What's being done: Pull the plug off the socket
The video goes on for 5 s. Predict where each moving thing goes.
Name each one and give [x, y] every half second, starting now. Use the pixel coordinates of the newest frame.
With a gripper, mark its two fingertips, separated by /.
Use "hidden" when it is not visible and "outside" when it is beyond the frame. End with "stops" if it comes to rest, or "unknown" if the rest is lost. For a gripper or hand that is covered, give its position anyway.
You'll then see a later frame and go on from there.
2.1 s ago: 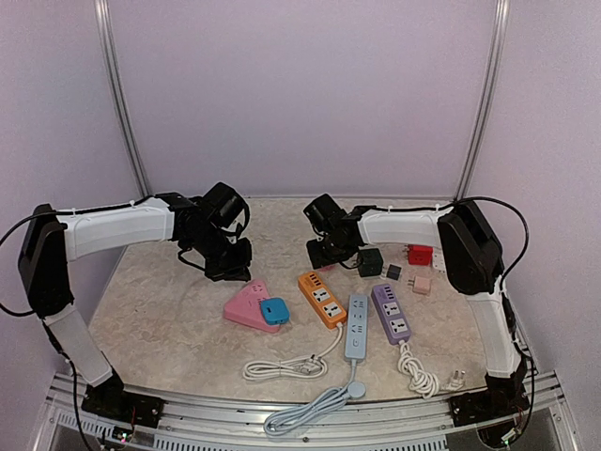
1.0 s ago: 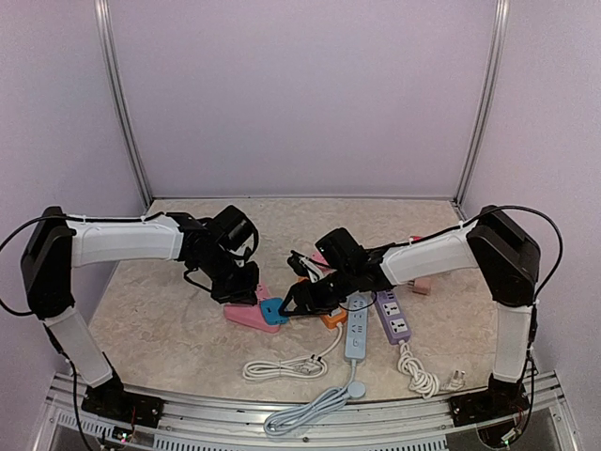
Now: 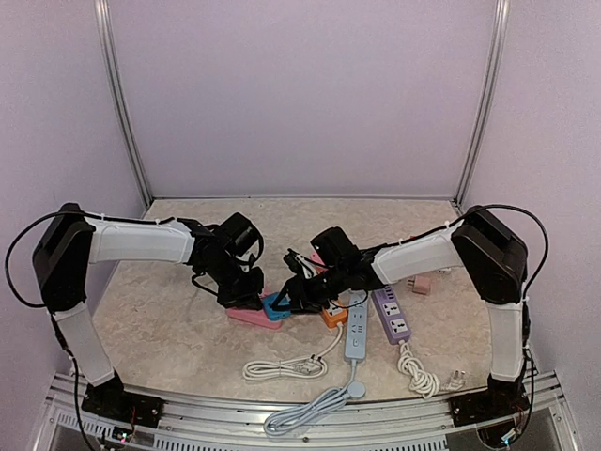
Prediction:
blue plug adapter: [276, 306] [275, 303] [274, 300] [275, 299] [276, 298] [276, 296] [279, 287] [285, 260] [292, 240] [303, 244] [302, 255]
robot's left gripper: [261, 307]/[261, 307] [261, 305]/[261, 305] [262, 304]/[262, 304] [261, 303]/[261, 303] [260, 300]/[260, 300] [260, 298]/[260, 298] [261, 298]/[261, 298] [261, 297]/[261, 297] [259, 294]/[259, 294] [249, 277]/[249, 277] [246, 274]/[246, 274]
robot's right gripper: [273, 308]/[285, 311] [272, 300]/[282, 303] [269, 300]/[278, 301] [272, 298]/[276, 299] [274, 294]/[278, 296] [275, 292]/[278, 294] [274, 285]/[278, 287] [276, 257]/[280, 259] [289, 231]/[293, 232] [300, 241]/[305, 241] [298, 252]/[303, 250]

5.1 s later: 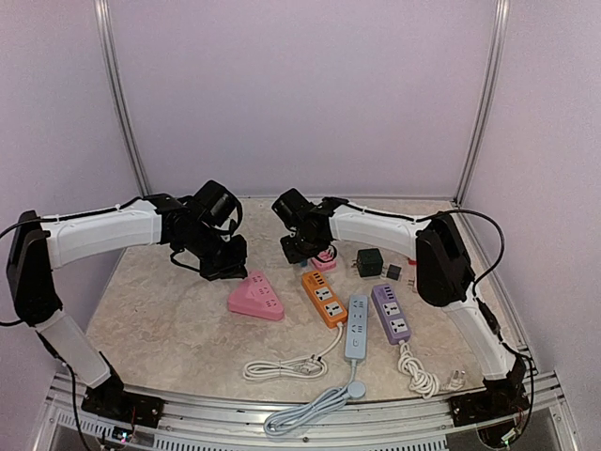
robot's left gripper: [246, 274]/[246, 274] [246, 274]/[246, 274] [246, 274]/[246, 274] [244, 277]/[244, 277] [236, 265]/[238, 264] [195, 242]/[227, 228] [146, 242]/[176, 223] [135, 258]/[163, 244] [117, 250]/[144, 235] [119, 253]/[145, 242] [123, 247]/[148, 238]
robot's right gripper: [299, 254]/[304, 252] [298, 259]/[308, 254] [289, 263]/[303, 258] [278, 255]/[301, 247] [297, 225]/[333, 216] [380, 197]/[419, 196] [456, 224]/[492, 228] [484, 253]/[516, 262] [460, 258]/[493, 258] [458, 241]/[490, 240] [456, 242]/[488, 239]

